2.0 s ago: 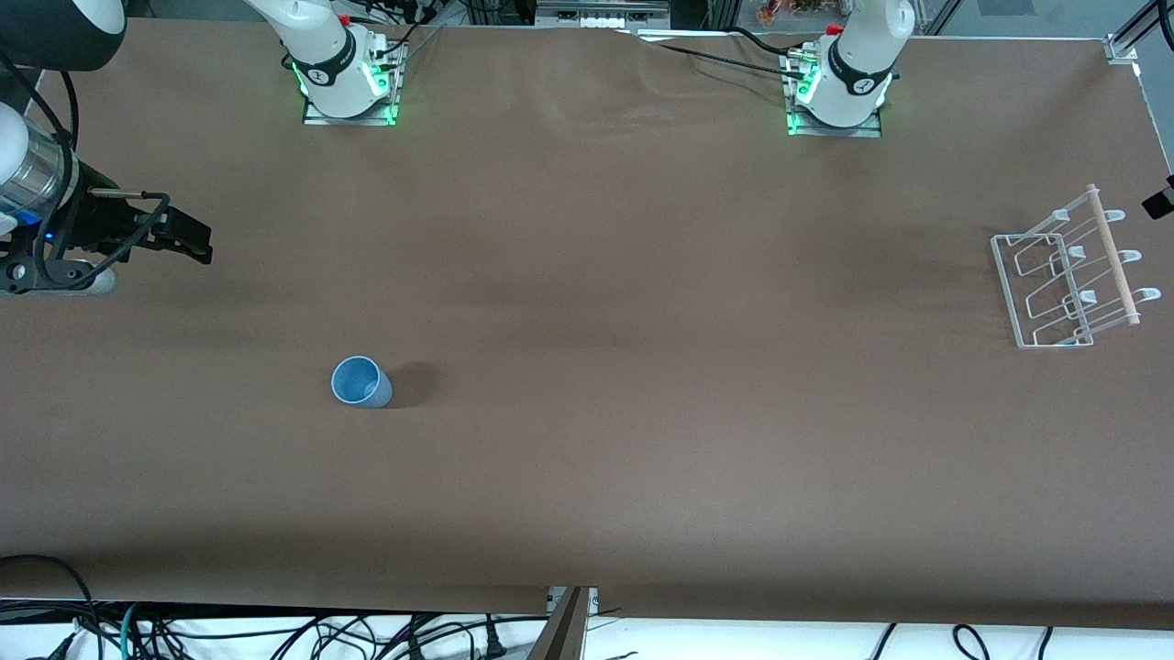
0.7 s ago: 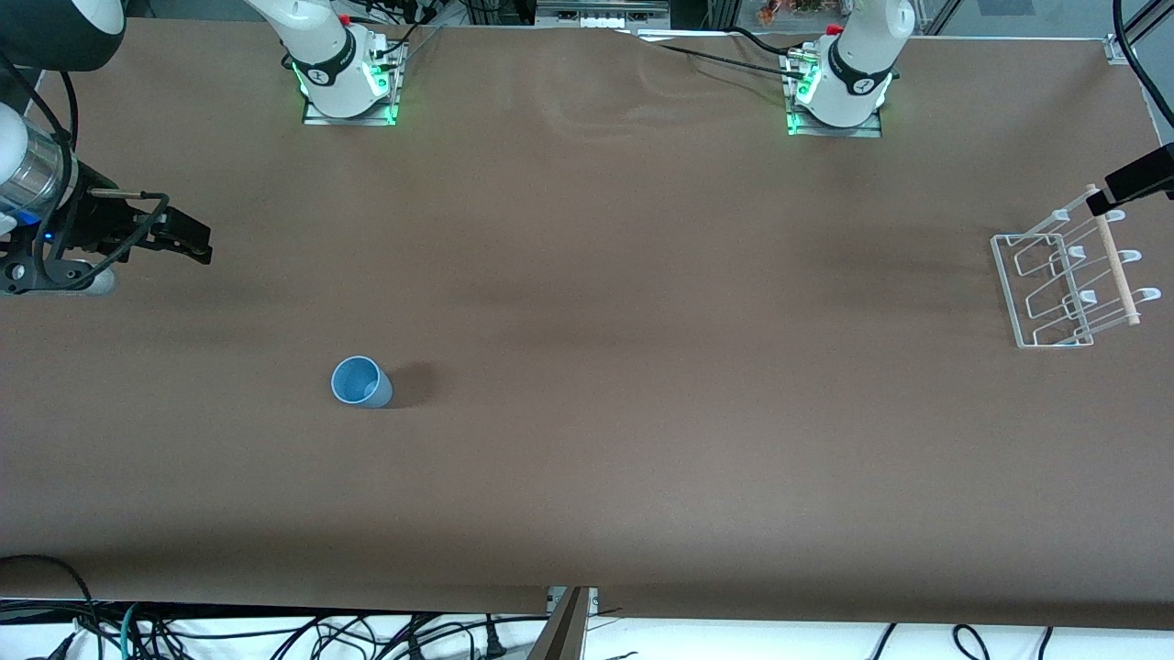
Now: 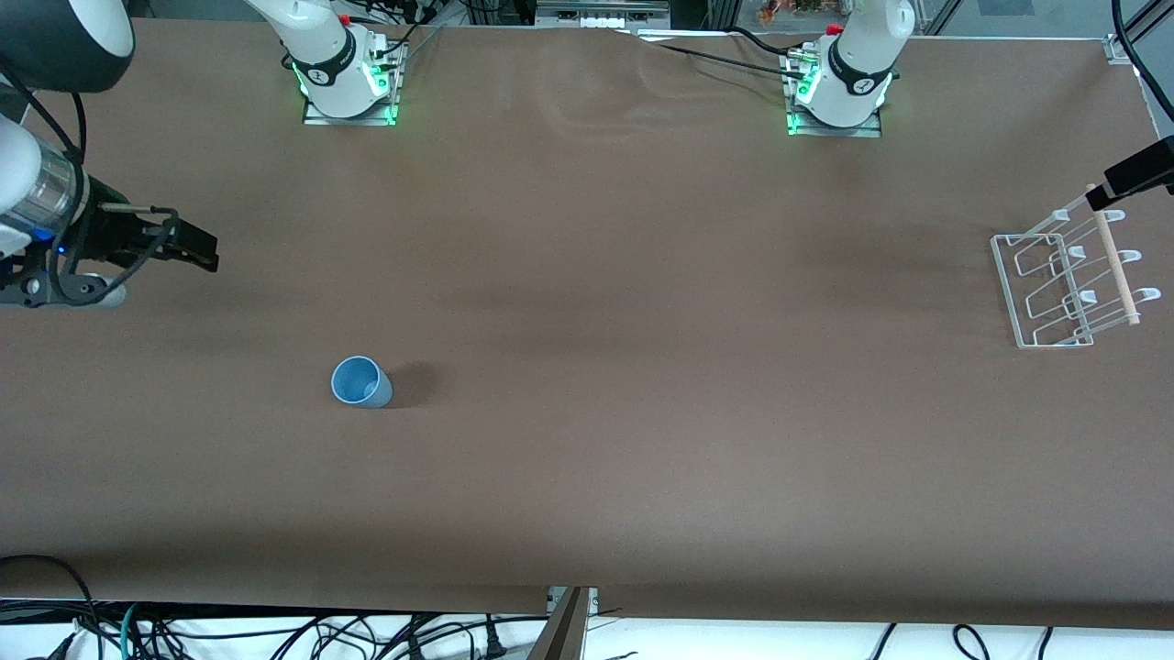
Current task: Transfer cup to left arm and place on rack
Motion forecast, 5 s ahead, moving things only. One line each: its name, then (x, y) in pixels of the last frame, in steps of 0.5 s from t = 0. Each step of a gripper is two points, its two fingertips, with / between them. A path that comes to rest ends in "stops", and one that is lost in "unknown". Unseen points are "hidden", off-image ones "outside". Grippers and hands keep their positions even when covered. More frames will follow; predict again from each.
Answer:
blue plastic cup: (361, 381) (361, 381) (361, 381) (361, 381) (361, 381) (361, 381) (362, 381) (365, 381) (410, 390) (496, 384) (582, 371)
robot's left gripper: (1092, 202)/(1164, 186) (1034, 213)/(1106, 192) (1032, 223)/(1102, 201) (1035, 223)/(1106, 202) (1032, 229)/(1102, 209) (1028, 233)/(1098, 212) (1027, 233)/(1097, 213) (1027, 233)/(1097, 213) (1015, 234)/(1086, 215) (970, 261)/(1040, 251) (952, 252)/(1026, 257)
robot's right gripper: (139, 264)/(212, 265) (193, 334)/(257, 334) (258, 371)/(313, 370) (292, 376)/(343, 374) (309, 377)/(359, 374) (312, 375)/(361, 372) (331, 372)/(352, 371) (339, 379)/(342, 379) (383, 388)/(385, 388) (477, 377)/(479, 378) (568, 365)/(570, 366)

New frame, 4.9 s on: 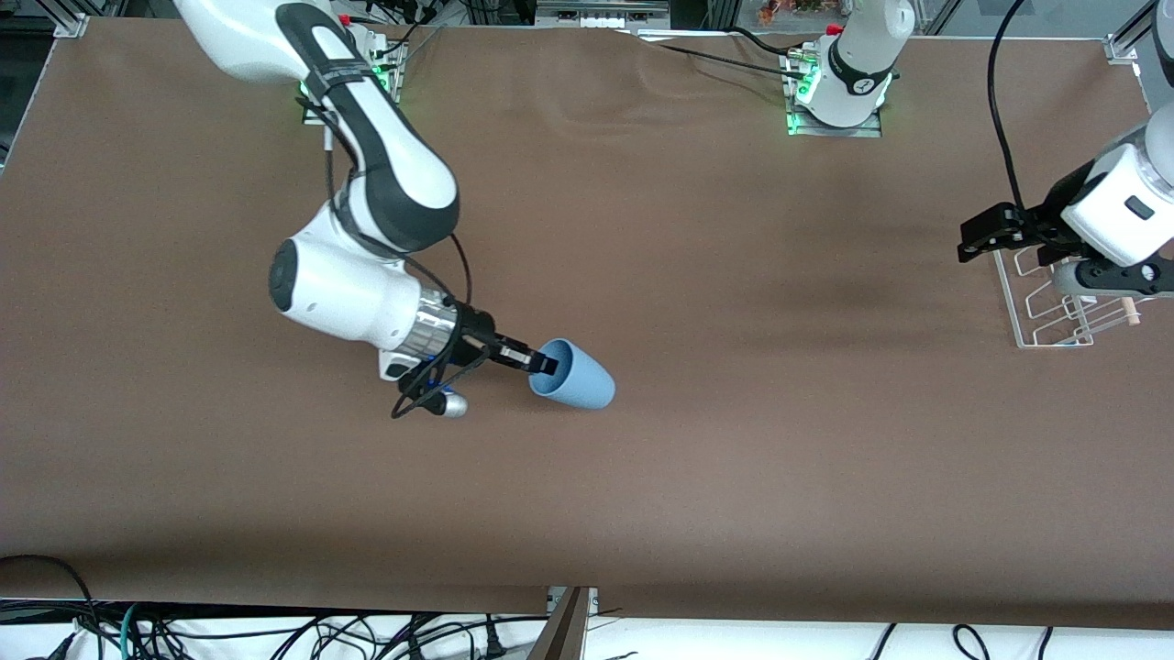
blue plastic cup: (572, 374) (619, 359) (645, 349) (648, 348) (648, 345) (649, 342) (647, 342) (655, 354) (701, 376) (783, 345) (908, 267)
robot's left gripper: (962, 254)/(1035, 257) (867, 255)/(940, 271) (725, 240)/(788, 273) (749, 293)/(795, 336) (703, 316)/(739, 362) (664, 317)/(691, 364) (643, 334)/(668, 382) (644, 360)/(665, 396) (668, 377)/(696, 412) (785, 348)/(825, 379) (896, 235)/(945, 251)
robot's right gripper: (552, 367)/(554, 368) (607, 350)/(608, 351) (625, 337)/(627, 338) (627, 335)/(628, 337) (628, 333)/(629, 334) (626, 333)/(628, 335) (628, 328)/(630, 329) (625, 340)/(626, 341) (614, 324)/(636, 341) (550, 330)/(581, 355) (509, 341)/(547, 361)

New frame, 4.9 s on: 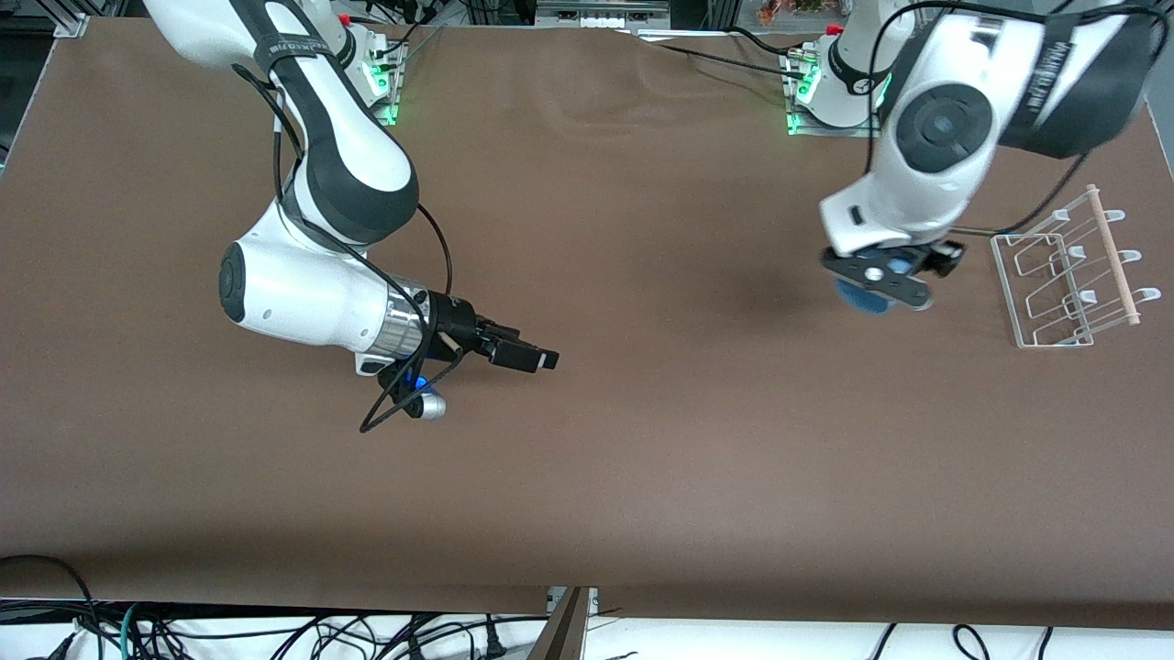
blue plastic cup: (875, 282) (1019, 213) (1058, 186) (1078, 177) (1079, 187) (1080, 196) (1082, 194) (1074, 201) (1046, 223) (1037, 232) (1036, 234)
robot's left gripper: (865, 249)/(912, 269) (998, 187)/(1048, 192) (1043, 162)/(1090, 162) (1074, 156)/(1125, 167) (1092, 169)/(1139, 188) (1088, 162)/(1132, 183) (1093, 160)/(1135, 181) (1086, 163)/(1127, 184) (1072, 169)/(1127, 198) (1101, 185)/(1171, 207) (1029, 215)/(1108, 239)
robot's right gripper: (517, 339)/(553, 360) (470, 353)/(514, 370) (398, 358)/(448, 366) (329, 358)/(383, 360) (224, 338)/(288, 340) (165, 285)/(235, 290) (139, 261)/(213, 265) stops

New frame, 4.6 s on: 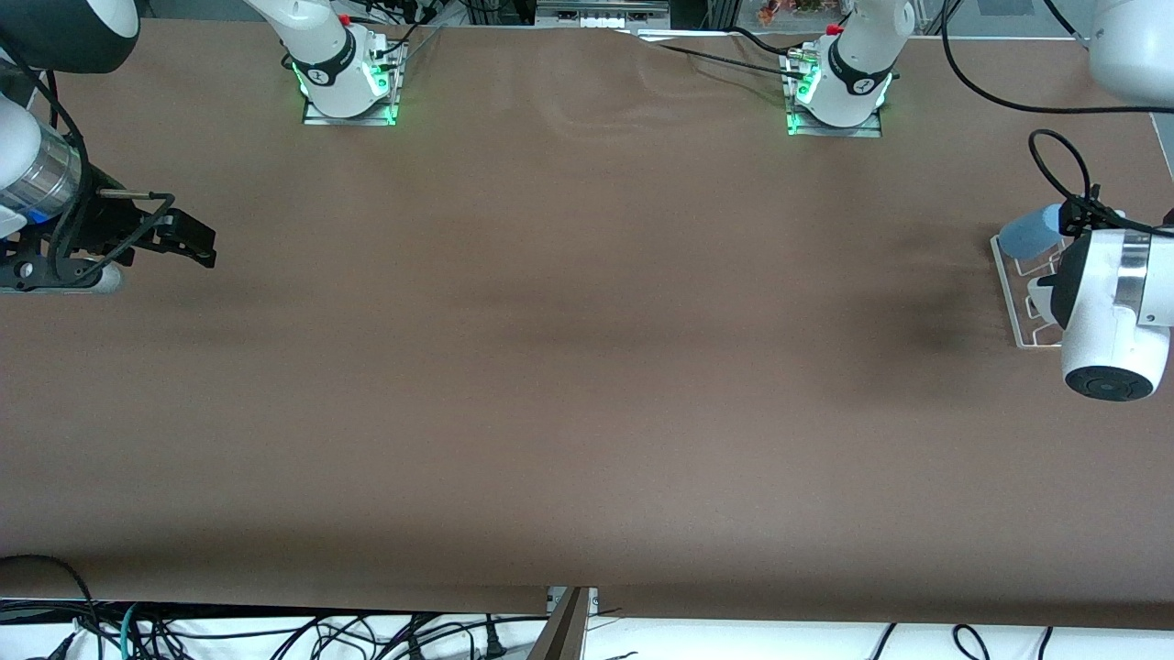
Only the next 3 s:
robot's left gripper: (1098, 189)/(1172, 209) (1010, 221)/(1089, 244) (961, 245)/(1044, 258) (963, 240)/(1050, 245) (998, 233)/(1082, 234) (1007, 240)/(1090, 239) (1001, 236)/(1071, 233)

